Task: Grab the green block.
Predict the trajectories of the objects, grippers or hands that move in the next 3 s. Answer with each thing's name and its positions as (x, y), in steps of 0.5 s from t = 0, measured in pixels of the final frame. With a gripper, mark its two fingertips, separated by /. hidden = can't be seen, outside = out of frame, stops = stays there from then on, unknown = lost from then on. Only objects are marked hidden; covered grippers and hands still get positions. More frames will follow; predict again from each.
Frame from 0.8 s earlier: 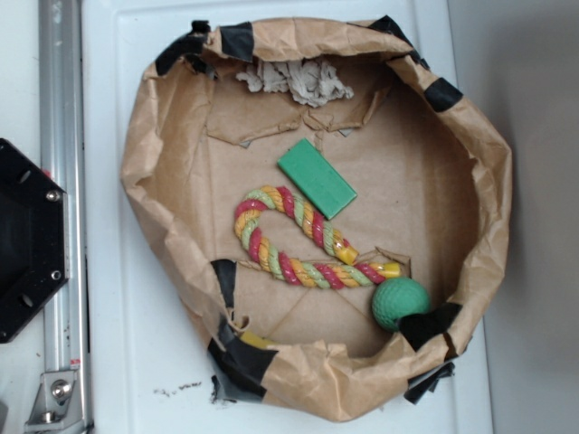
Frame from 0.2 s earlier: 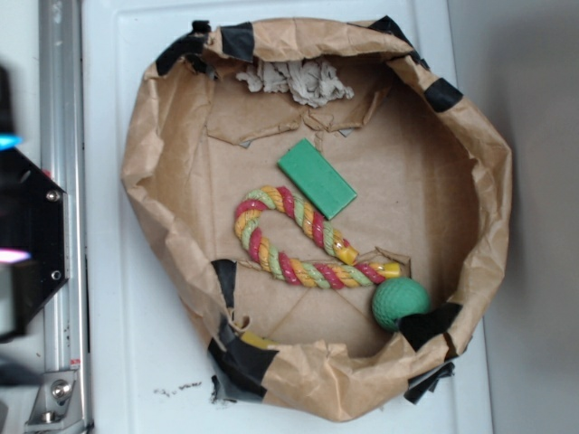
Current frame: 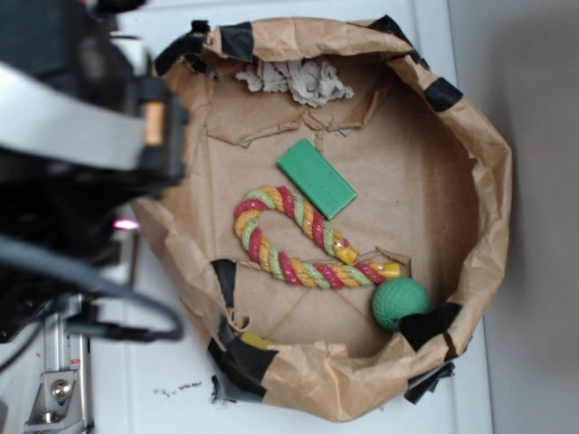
green rectangular block: (317, 179) (317, 179) (317, 179) (323, 178) (329, 176) (333, 175) (336, 175)
black robot gripper: (95, 212)/(104, 86) (221, 185)/(260, 108) (262, 185)/(304, 127) (280, 186)/(320, 136) (299, 187)/(336, 146) (309, 188)/(343, 151) (315, 188)/(346, 152)

